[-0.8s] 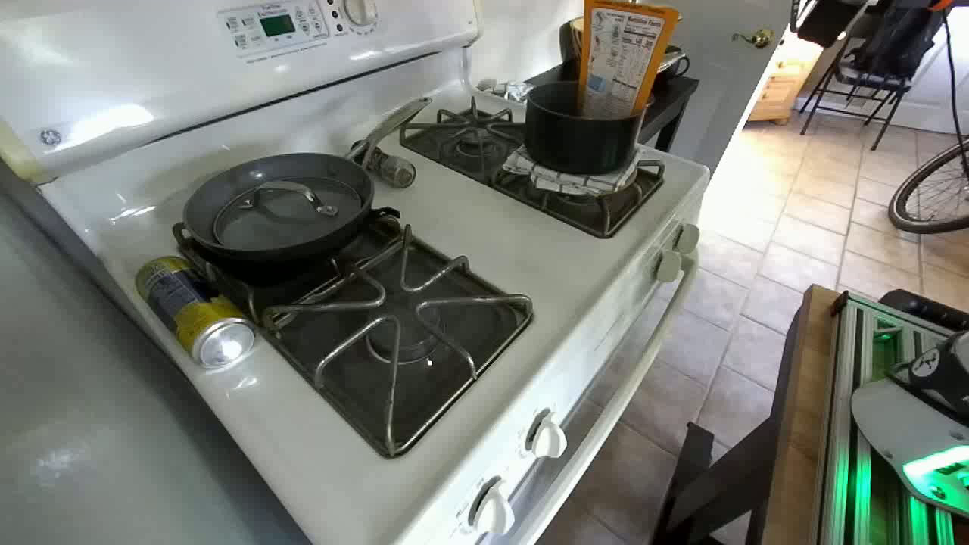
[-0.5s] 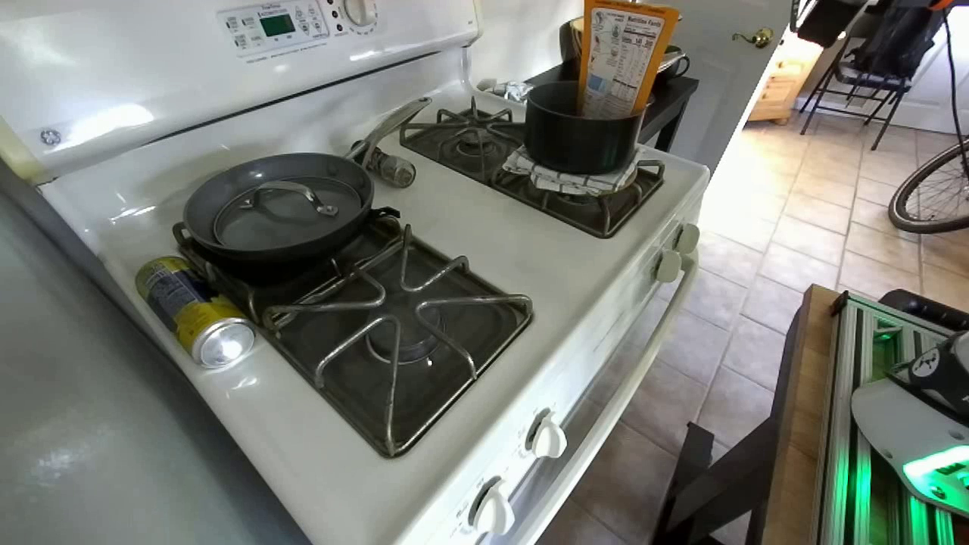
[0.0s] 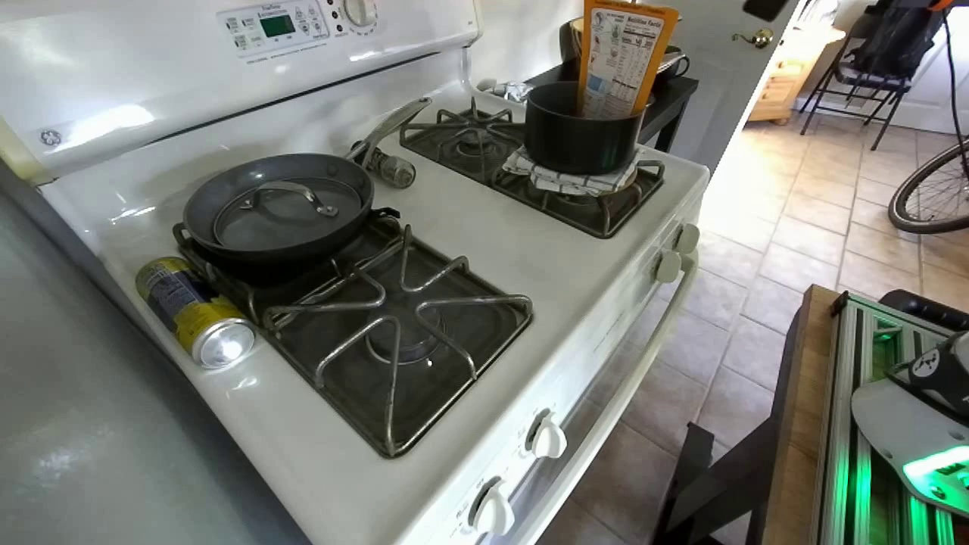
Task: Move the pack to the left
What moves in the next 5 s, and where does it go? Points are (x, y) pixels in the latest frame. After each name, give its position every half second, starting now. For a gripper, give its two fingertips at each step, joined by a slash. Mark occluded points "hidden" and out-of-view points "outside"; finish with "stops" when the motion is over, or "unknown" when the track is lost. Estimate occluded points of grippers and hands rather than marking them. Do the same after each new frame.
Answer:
orange and white snack pouch: (616, 77) (616, 77) (616, 77) (616, 77) (615, 76) (612, 75) (607, 77) (611, 41) (583, 5) (580, 22) (581, 48)
gripper: outside/(749, 15) outside outside outside (663, 33)/(611, 38) (635, 41)/(601, 42) (616, 52)/(615, 53) (618, 17)/(618, 17) outside outside outside

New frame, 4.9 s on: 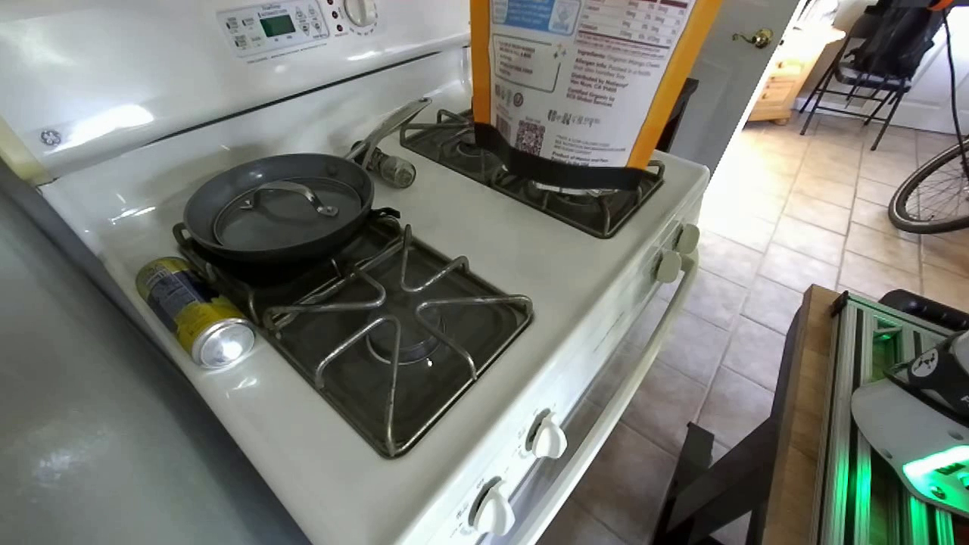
orange and white snack pouch: (586, 33) (548, 142) (470, 236) (398, 308) (341, 336) (298, 338) (301, 351) (305, 360) (290, 318) (302, 374) (287, 407)
gripper: outside (561, 31)/(561, 31) (476, 187)/(476, 187) (388, 246)/(388, 246) (353, 245)/(353, 245) (295, 295)/(295, 295) (307, 317)/(307, 317) (338, 334)/(297, 331) (335, 263)/(258, 246) (315, 323)/(278, 317) (293, 331)/(286, 329)

